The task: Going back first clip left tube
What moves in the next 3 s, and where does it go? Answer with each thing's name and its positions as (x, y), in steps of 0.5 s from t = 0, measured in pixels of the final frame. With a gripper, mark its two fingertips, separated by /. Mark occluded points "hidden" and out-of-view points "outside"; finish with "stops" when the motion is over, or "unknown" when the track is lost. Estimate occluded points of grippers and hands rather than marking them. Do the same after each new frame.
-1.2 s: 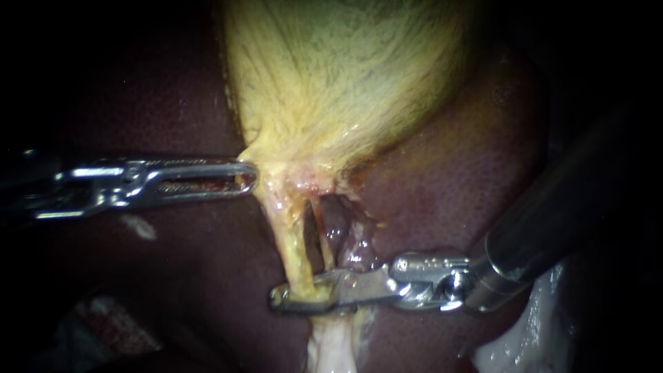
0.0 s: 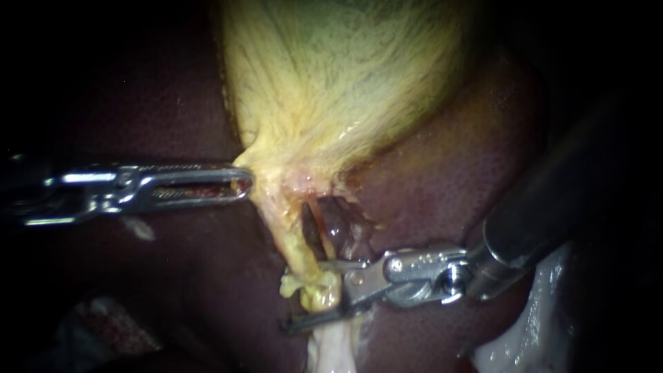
thick yellowish duct: (295, 250) (296, 250) (296, 250) (296, 250) (301, 251) (313, 255) (319, 257)
left gripper: (251, 177)/(251, 188) (250, 177)/(250, 188) (249, 177)/(249, 187) (249, 176)/(249, 187) (259, 179)/(259, 189) (285, 185)/(285, 195) (300, 186)/(300, 196)
right gripper: (289, 274)/(285, 326) (297, 261)/(290, 318) (330, 245)/(325, 306) (369, 228)/(366, 294) (395, 216)/(395, 286) (403, 212)/(402, 283) (405, 212)/(406, 283)

